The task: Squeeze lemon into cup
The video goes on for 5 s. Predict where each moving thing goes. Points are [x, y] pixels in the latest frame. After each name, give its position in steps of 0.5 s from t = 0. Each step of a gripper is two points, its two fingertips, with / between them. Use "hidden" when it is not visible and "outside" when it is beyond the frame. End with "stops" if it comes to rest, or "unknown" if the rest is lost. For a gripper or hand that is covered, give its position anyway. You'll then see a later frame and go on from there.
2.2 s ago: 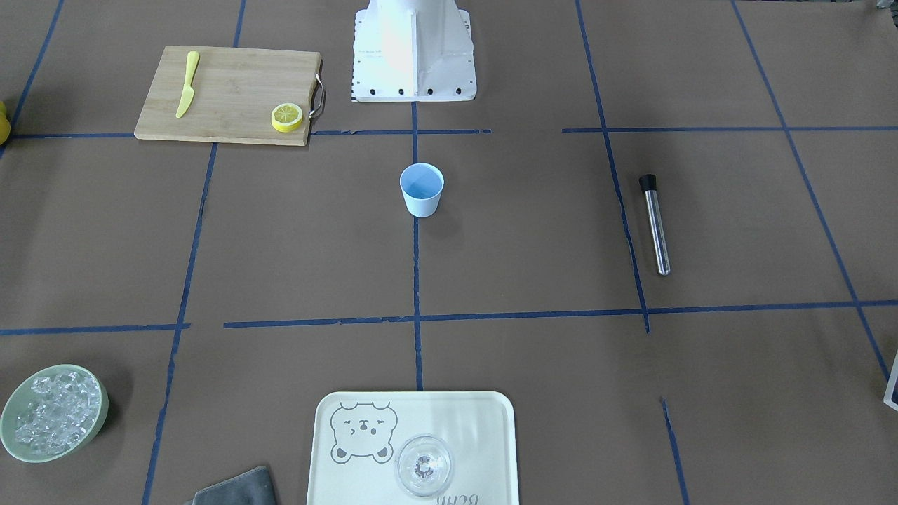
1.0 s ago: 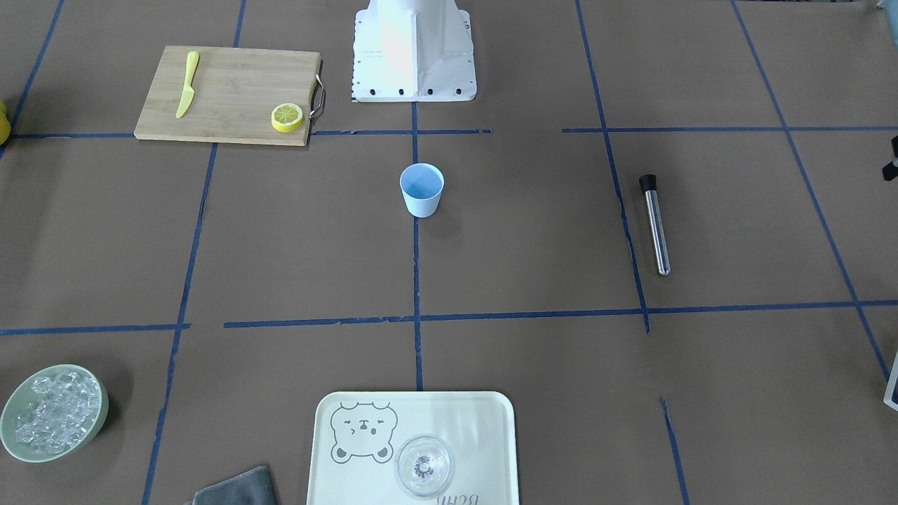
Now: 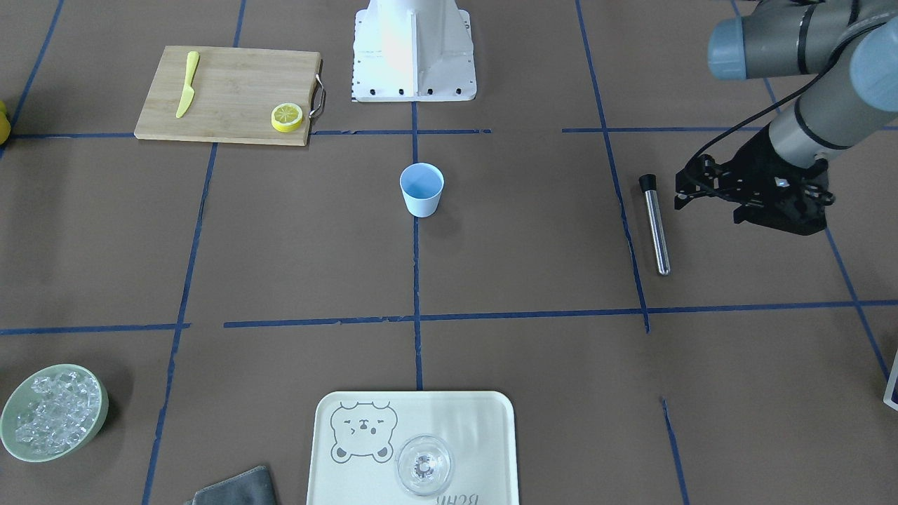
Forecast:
robot's left gripper: [737, 218]/[682, 204] [700, 244]/[648, 233] [699, 256]/[647, 247] [701, 269]/[650, 260] [702, 274]/[653, 264] [701, 275]/[651, 264] [701, 275]/[651, 264] [703, 276]/[653, 265] stops
robot's right gripper: outside outside [11, 192]/outside [166, 150]/[112, 152] [275, 130]/[227, 128] [310, 120]/[265, 117] [306, 129]/[263, 125] [310, 124]/[266, 120] [310, 123]/[268, 119] [305, 124]/[267, 120] [302, 125]/[272, 122]

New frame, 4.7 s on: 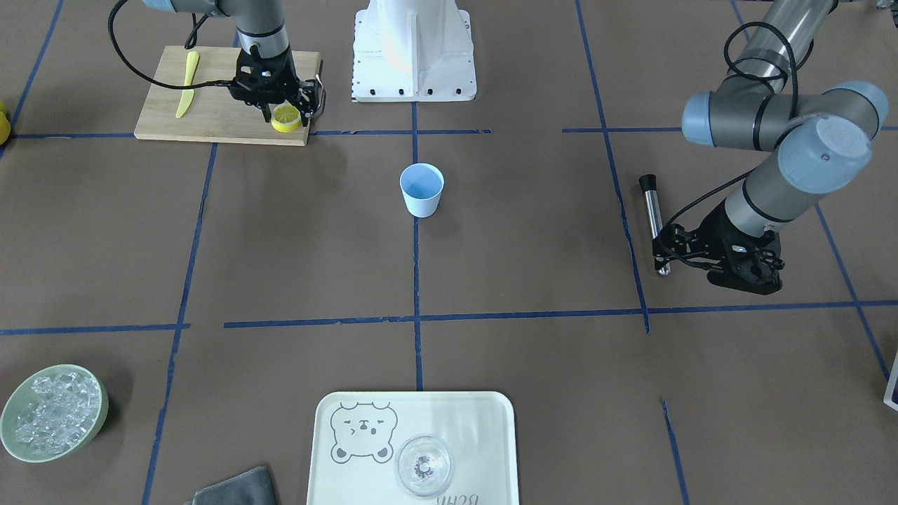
lemon slice: [286, 114] [286, 111] [286, 109] [287, 106] [287, 103] [301, 105] [347, 122] [396, 151] [421, 169] [418, 172] [421, 184]
lemon slice: [286, 118] [279, 118] [272, 118] stops
robot's right gripper: [304, 125]/[268, 121] [302, 125]/[273, 122] [300, 122]/[277, 120] [293, 116]/[280, 115] [294, 114]/[279, 113] [311, 117]/[296, 116] [363, 137]/[347, 136] [412, 167]/[395, 166] [436, 184]/[417, 183] [428, 183]/[409, 180] [428, 182]/[404, 178]

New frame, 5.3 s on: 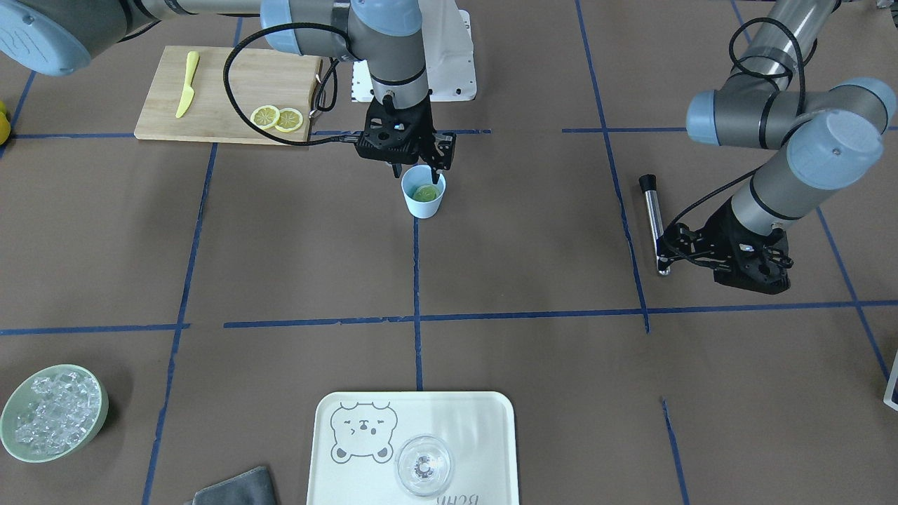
steel muddler with black tip: [655, 224] [655, 224] [655, 224] [655, 224] [655, 224] [655, 224] [655, 224] [657, 224] [661, 224] [672, 224] [681, 229]
robot's left gripper: [712, 278]/[661, 267] [711, 278]/[660, 267] [709, 278]/[659, 268] [702, 268]/[653, 262] [684, 259]/[637, 252] [683, 256]/[637, 249] [684, 255]/[641, 249] [675, 255]/[647, 251] [667, 253]/[653, 252] [678, 247]/[663, 246] [695, 257]/[677, 255]
robot's right gripper: [433, 180]/[399, 175] [440, 175]/[393, 168] [398, 179]/[347, 171] [346, 204]/[291, 197] [287, 227]/[226, 223] [255, 237]/[192, 233] [252, 238]/[189, 234] [249, 238]/[185, 234] [248, 239]/[184, 234] [222, 244]/[157, 240] [131, 253]/[60, 254]

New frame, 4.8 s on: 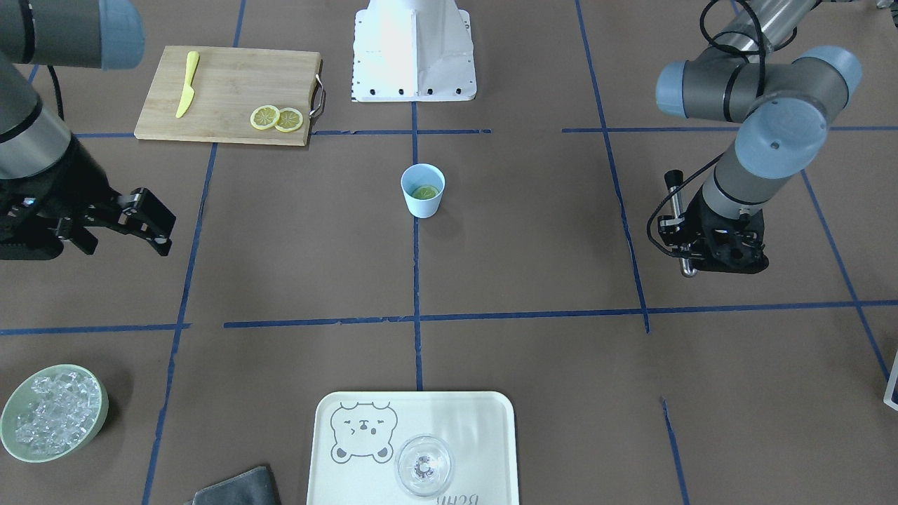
steel muddler with black tip: [681, 223] [683, 242] [685, 259] [658, 245] [632, 231] [617, 220] [563, 191] [500, 157] [469, 139] [447, 132] [437, 139]
robot's left gripper: [691, 253]/[674, 251] [692, 267]/[673, 265] [698, 268]/[675, 266] [681, 246]/[656, 239] [652, 241]/[628, 229] [639, 235]/[615, 221] [581, 199]/[559, 184] [525, 154]/[505, 143] [499, 128]/[481, 119] [459, 118]/[440, 110] [442, 120]/[424, 113]
robot's right gripper: [166, 250]/[97, 249] [58, 254]/outside outside outside outside outside stops

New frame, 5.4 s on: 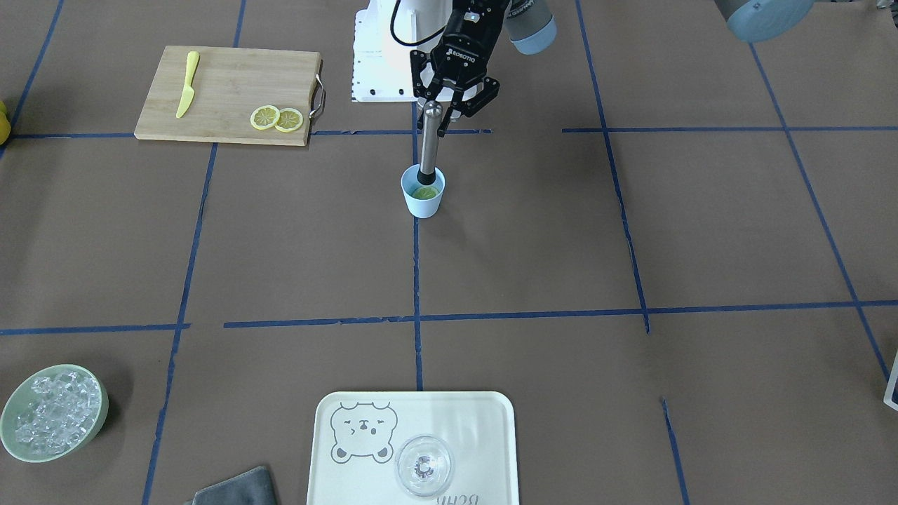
steel muddler with black tip: [429, 144] [427, 149] [425, 153] [423, 156] [422, 158] [421, 156] [422, 141] [424, 126] [462, 138] [510, 157] [586, 162]
robot's left gripper: [437, 133]/[420, 126] [432, 136]/[415, 130] [430, 141]/[414, 135] [429, 148]/[412, 142] [427, 152]/[411, 146] [425, 148]/[409, 141] [426, 123]/[408, 116] [433, 104]/[413, 94] [451, 127]/[431, 116] [513, 152]/[494, 140] [590, 162]/[573, 149]

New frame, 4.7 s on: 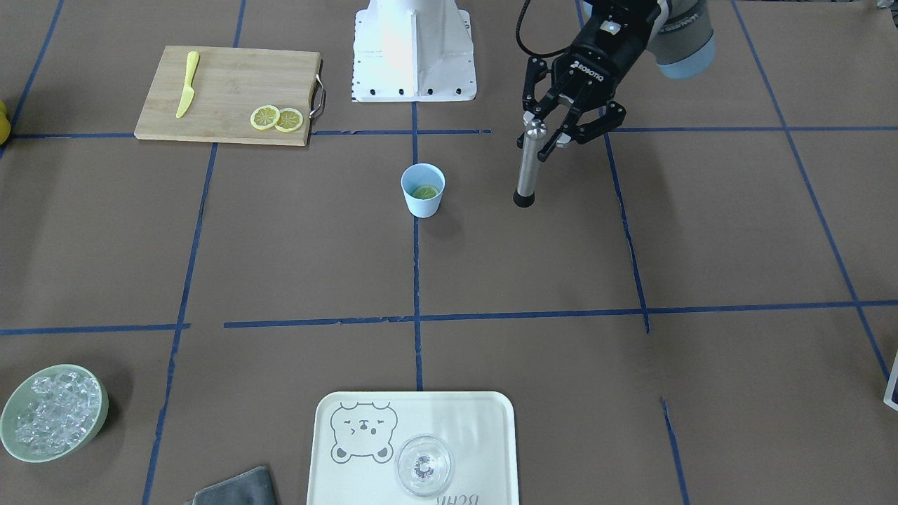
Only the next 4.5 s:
steel muddler with black tip: [529, 164] [625, 160] [660, 165] [686, 170] [705, 178] [671, 197] [674, 203] [678, 208] [682, 214] [689, 222]
robot's left gripper: [539, 158]/[521, 146] [629, 166]/[612, 152] [703, 170]/[686, 157] [732, 186]/[715, 177] [724, 202]/[709, 197] [687, 224]/[671, 223] [678, 228]/[663, 227] [696, 230]/[681, 230] [693, 243]/[678, 243] [701, 251]/[686, 252]

